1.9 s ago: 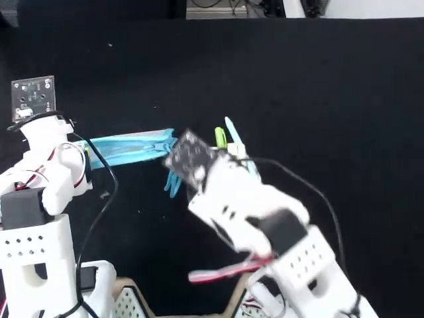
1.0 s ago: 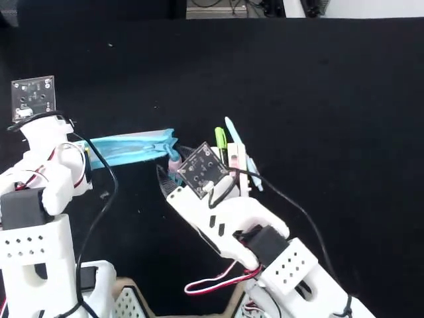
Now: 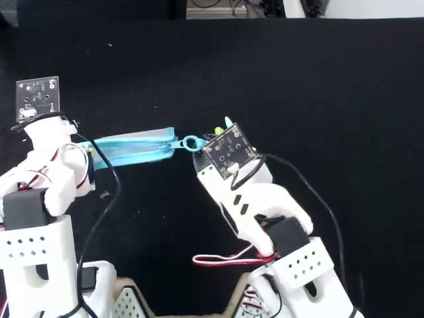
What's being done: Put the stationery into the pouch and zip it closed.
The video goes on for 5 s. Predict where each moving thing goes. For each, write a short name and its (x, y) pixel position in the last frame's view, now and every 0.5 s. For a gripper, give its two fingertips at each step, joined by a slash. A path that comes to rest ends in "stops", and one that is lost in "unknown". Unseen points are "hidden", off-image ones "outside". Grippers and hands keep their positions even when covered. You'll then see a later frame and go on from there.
green and white glue stick: hidden hidden hidden (216, 172) (216, 171) (215, 171) (215, 173) (267, 163) (305, 180) hidden (320, 192)
right gripper: (197, 149)/(204, 139) (217, 152)/(231, 144) (238, 155)/(257, 148) (244, 155)/(264, 150) (214, 159)/(232, 152) (206, 161)/(222, 155) (206, 161)/(219, 157) (258, 152)/(273, 150) (295, 167)/(310, 164) (304, 177)/(319, 174) (309, 177)/(323, 175)

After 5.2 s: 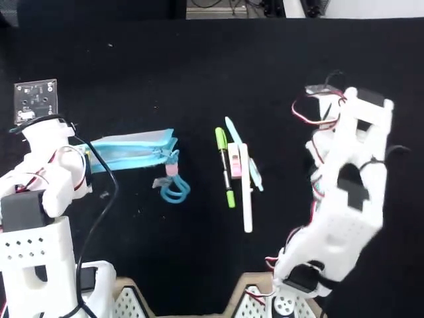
green and white glue stick: (320, 192) (309, 172) (244, 152) (152, 160) (138, 158) (123, 154) (118, 156) (112, 157) stops
right gripper: (311, 176)/(325, 174) (299, 160)/(315, 155) (229, 152)/(249, 134) (147, 166)/(164, 145) (132, 162)/(147, 143) (115, 156)/(129, 138) (171, 155)/(190, 140) (226, 153)/(251, 142) (246, 155)/(269, 148) (244, 156)/(258, 153) (247, 155)/(258, 154)

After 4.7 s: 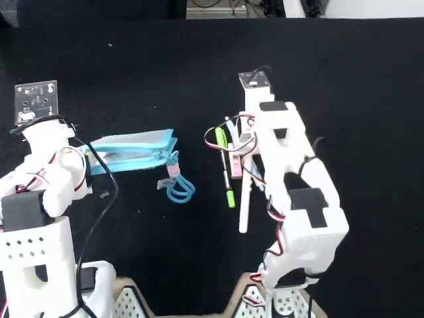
white pen: (246, 188) (256, 189) (285, 182) (298, 187) hidden hidden hidden (303, 189) hidden hidden hidden
right gripper: (244, 157)/(256, 155) (250, 154)/(259, 153) (280, 145)/(290, 144) (287, 158)/(297, 156) (290, 156)/(303, 154) (285, 157)/(299, 154) (287, 158)/(297, 155) (289, 158)/(299, 155) (286, 152)/(296, 147) (283, 145)/(293, 139) (237, 153)/(247, 144)

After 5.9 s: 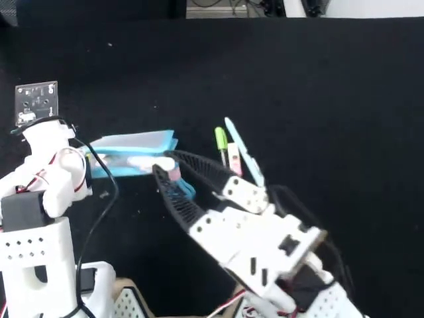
white pen: (147, 162) (123, 161) (120, 158) stops
light blue pen: (245, 154) (245, 154) (245, 154) (245, 154) (245, 154) (246, 154) (260, 157) (281, 161) hidden (293, 173) (296, 176)
right gripper: (154, 166)/(165, 152) (128, 173)/(143, 147) (186, 148)/(209, 125) (233, 148)/(258, 136) (239, 142)/(259, 136) (236, 140)/(249, 135) (248, 142)/(257, 138) (268, 146)/(278, 142) (271, 148)/(282, 144) (274, 152)/(286, 147) (279, 152)/(288, 148)

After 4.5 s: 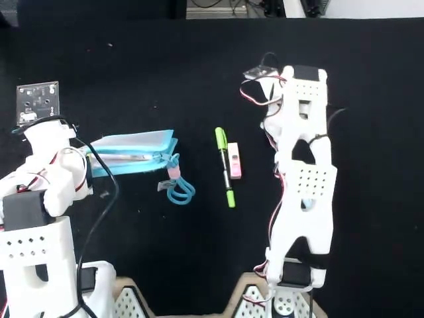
light blue pen: (293, 173) (296, 176) (290, 169) (284, 163) (263, 143) (218, 148) (180, 160) (154, 161) (127, 163) (119, 162) (122, 160)
right gripper: (274, 152)/(286, 147) (279, 152)/(288, 148) (274, 148)/(283, 143) (268, 143)/(278, 138) (249, 132)/(260, 125) (205, 147)/(217, 134) (170, 163)/(181, 149) (149, 166)/(159, 153) (128, 170)/(137, 158) (140, 164)/(151, 151) (173, 153)/(190, 136)

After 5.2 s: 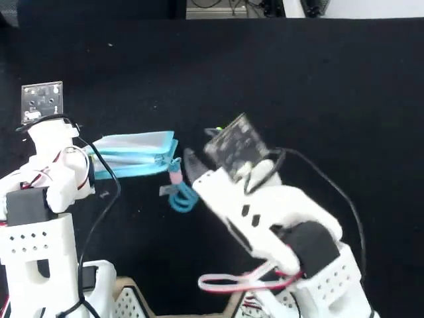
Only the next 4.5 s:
pink and white eraser: hidden hidden (234, 160) (236, 161) (240, 161) (246, 162) (260, 165) (274, 168) (256, 161) (231, 151)
right gripper: (186, 149)/(205, 130) (226, 156)/(246, 147) (228, 160)/(246, 154) (229, 159)/(244, 154) (232, 158)/(244, 154) (237, 156)/(249, 152) (251, 160)/(262, 155) (265, 163)/(276, 158) (245, 158)/(258, 150) (218, 152)/(232, 140)

